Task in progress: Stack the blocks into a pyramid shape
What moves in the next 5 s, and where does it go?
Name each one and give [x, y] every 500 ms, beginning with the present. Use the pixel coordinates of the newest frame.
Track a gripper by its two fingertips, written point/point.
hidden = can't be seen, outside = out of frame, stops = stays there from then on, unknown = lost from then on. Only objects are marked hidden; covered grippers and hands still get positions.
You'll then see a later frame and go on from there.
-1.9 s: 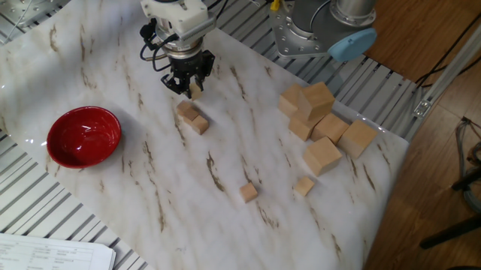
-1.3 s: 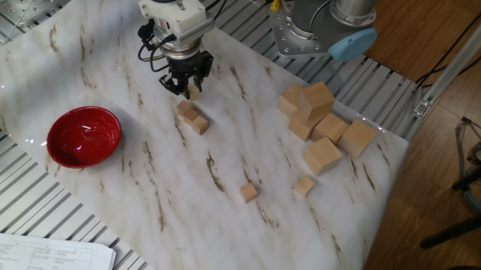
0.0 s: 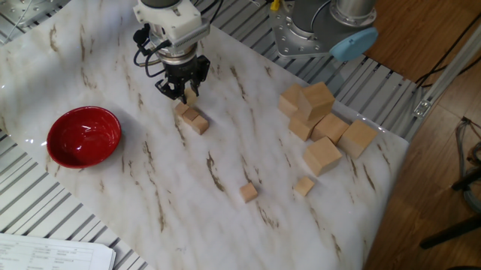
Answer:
small wooden cube: [190, 95] [191, 96] [193, 93] [193, 89] [189, 89] [184, 93] [183, 97] [184, 103] [185, 104] stops
gripper: [191, 99]/[191, 99] [191, 99]/[191, 99] [196, 97]/[195, 97] [196, 91]/[195, 91] [190, 90]/[190, 90] [187, 96]/[186, 96] [184, 99]/[184, 99] [185, 105]/[185, 105] [186, 106]/[186, 106] [183, 108]/[183, 108] [184, 110]/[184, 111]

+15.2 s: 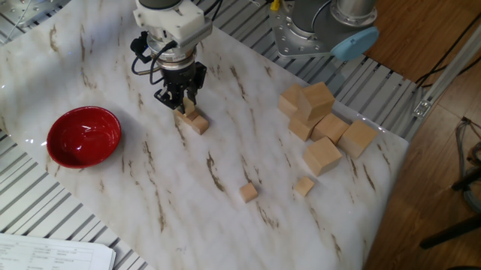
gripper: [191, 106]/[187, 110] [192, 106]/[186, 111] [195, 105]/[186, 112] [196, 104]/[185, 113] [196, 104]/[184, 114] [197, 103]/[183, 115] [197, 101]/[182, 114] [200, 100]/[184, 113] [208, 111]/[191, 122] [217, 122]/[199, 131] [207, 125]/[207, 126]

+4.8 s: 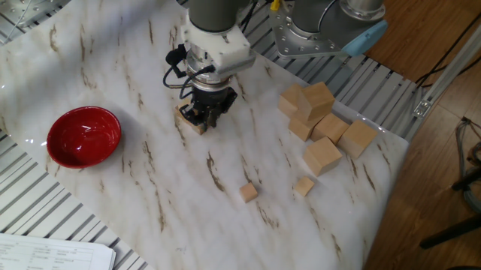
gripper: [209, 127]/[209, 127] [206, 124]/[206, 124] [200, 121]/[199, 121] [205, 132]/[205, 132] [209, 135]/[209, 135] [218, 136]/[218, 136] [233, 142]/[232, 142] [236, 144]/[235, 144] [245, 156]/[245, 157] [255, 172]/[255, 172] [256, 170]/[256, 170]

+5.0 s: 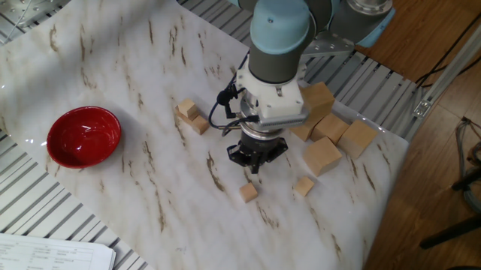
gripper: [256, 170]/[256, 170] [253, 168]/[253, 168] [251, 168]/[250, 168] [247, 173]/[246, 173] [249, 171]/[249, 171] [262, 176]/[262, 176] [265, 183]/[264, 183] [256, 182]/[256, 182] stops

